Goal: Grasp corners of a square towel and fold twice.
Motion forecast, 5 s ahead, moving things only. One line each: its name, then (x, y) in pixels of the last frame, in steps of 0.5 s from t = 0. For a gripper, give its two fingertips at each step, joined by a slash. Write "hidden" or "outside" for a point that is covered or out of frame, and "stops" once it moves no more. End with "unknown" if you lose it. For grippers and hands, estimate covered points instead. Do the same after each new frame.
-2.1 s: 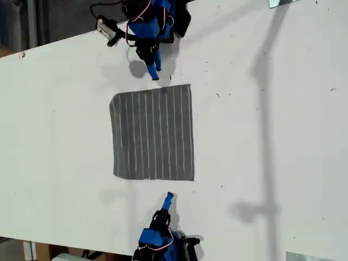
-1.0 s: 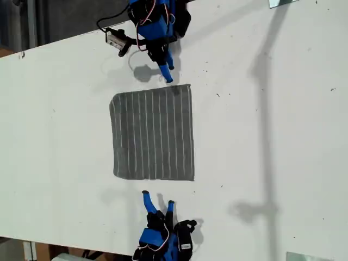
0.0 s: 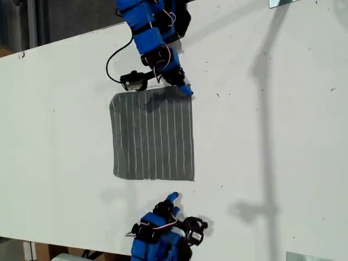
gray striped towel: (153, 134) (152, 134) (151, 133) (151, 131) (151, 131) (151, 131) (156, 132) (155, 135) (144, 140) (136, 143) (133, 144)
robot's left gripper: (176, 204)/(176, 194) (180, 195)/(180, 186) (179, 193)/(179, 184) (185, 183)/(186, 173) (189, 176)/(191, 165) (190, 175)/(192, 164) (192, 168)/(192, 167) (196, 174)/(196, 174) (142, 185)/(142, 184) (112, 186)/(112, 186) (115, 185)/(115, 184)
robot's right gripper: (181, 76)/(176, 60) (185, 86)/(177, 70) (179, 89)/(176, 82) (180, 89)/(180, 89) (181, 90)/(181, 90) (183, 90)/(183, 90) (186, 91)/(186, 91) (187, 95)/(187, 95) (136, 109)/(136, 109) (113, 109)/(113, 109) (118, 109)/(118, 109)

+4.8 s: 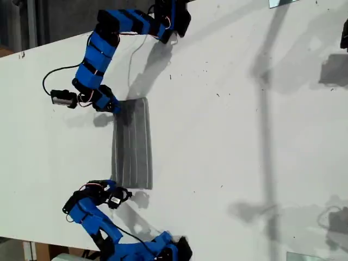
gray striped towel: (132, 144) (135, 144) (138, 144) (138, 144) (138, 144) (139, 139) (142, 124) (145, 110) (141, 120) (139, 132) (140, 133)
robot's left gripper: (113, 185)/(113, 184) (124, 184)/(124, 183) (137, 187)/(137, 187) (138, 186)/(138, 174) (136, 189)/(136, 176) (146, 206)/(144, 192) (166, 214)/(161, 204) (167, 212)/(160, 199) (167, 211)/(159, 196) (166, 210)/(158, 195) (168, 208)/(161, 193)
robot's right gripper: (116, 109)/(116, 109) (120, 108)/(120, 108) (134, 109)/(134, 108) (133, 105)/(131, 89) (129, 93)/(126, 74) (137, 92)/(135, 80) (147, 76)/(146, 63) (147, 69)/(147, 68) (125, 103)/(125, 103) (129, 135)/(129, 135) (124, 141)/(122, 127)

